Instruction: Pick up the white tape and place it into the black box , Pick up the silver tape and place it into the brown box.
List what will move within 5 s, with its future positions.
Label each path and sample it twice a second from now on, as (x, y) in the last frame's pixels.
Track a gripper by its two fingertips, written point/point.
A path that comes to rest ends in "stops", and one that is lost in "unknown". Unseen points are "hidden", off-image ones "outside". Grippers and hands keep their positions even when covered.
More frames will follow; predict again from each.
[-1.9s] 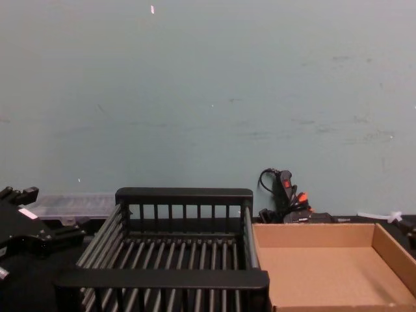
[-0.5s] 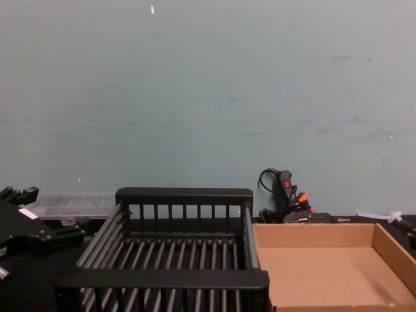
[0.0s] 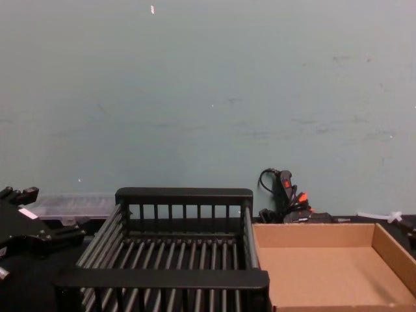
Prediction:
robot's right gripper: (404, 218)/outside (404, 218)/outside (403, 218)/outside (404, 216)/outside (405, 239)/outside (395, 290)/outside outside outside outside outside outside

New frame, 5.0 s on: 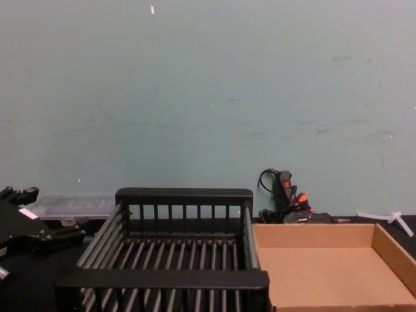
silver tape roll: hidden hidden hidden hidden (389, 311) (383, 276) (380, 220) (363, 210) (352, 224) (341, 239) (337, 244)
robot's right gripper: outside outside outside outside outside/(404, 311) (391, 250)/(399, 245) (390, 195)/(399, 191) (375, 186)/(383, 182) (360, 199)/(367, 195) (348, 217)/(355, 214) (345, 224)/(352, 220)

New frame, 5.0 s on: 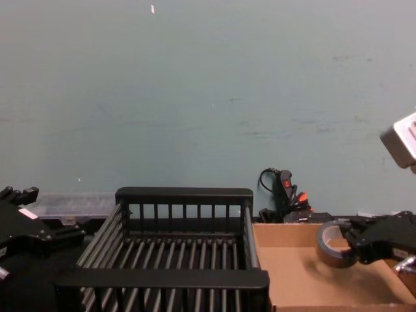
silver tape roll: (337, 244) (341, 261) stops
robot's right gripper: (345, 224)/(352, 220) (341, 225)/(355, 218) (331, 231)/(364, 212) (328, 231)/(368, 209) (329, 213)/(370, 191) (326, 217)/(368, 191) (310, 267)/(351, 235) outside/(331, 292) outside outside outside

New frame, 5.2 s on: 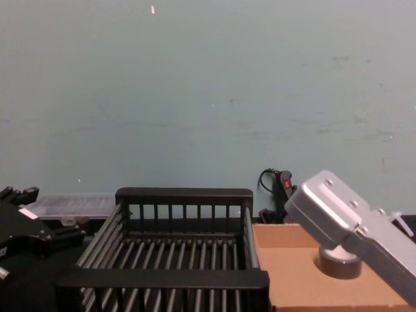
robot's right gripper: outside outside outside outside outside outside outside outside outside (244, 269)/(250, 265) (257, 193)/(262, 190)

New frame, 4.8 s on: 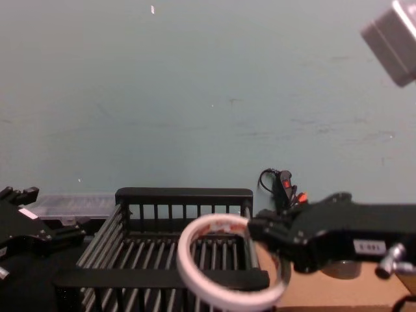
white tape roll: (233, 263) (225, 234) (216, 206) (205, 208) (193, 217) (188, 226) (186, 234) (194, 256) (198, 269) stops
robot's right gripper: (253, 219)/(258, 215) (257, 171)/(262, 168) (239, 165)/(243, 162) (220, 178)/(225, 175) (210, 188)/(214, 185) (205, 202)/(210, 199) (205, 207)/(210, 204) (198, 210)/(214, 201) (188, 216)/(222, 195) (185, 216)/(225, 193) (207, 189)/(249, 166)

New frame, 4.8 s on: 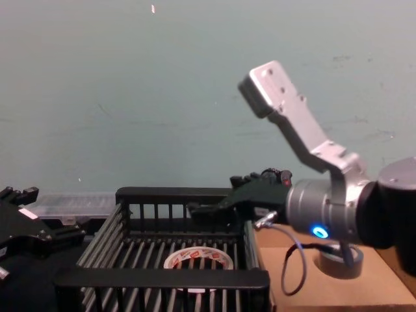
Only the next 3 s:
robot's right gripper: (193, 201)/(233, 178) (243, 176)/(285, 155) (313, 182)/(358, 161) (359, 205)/(405, 179) (365, 216)/(412, 189) stops

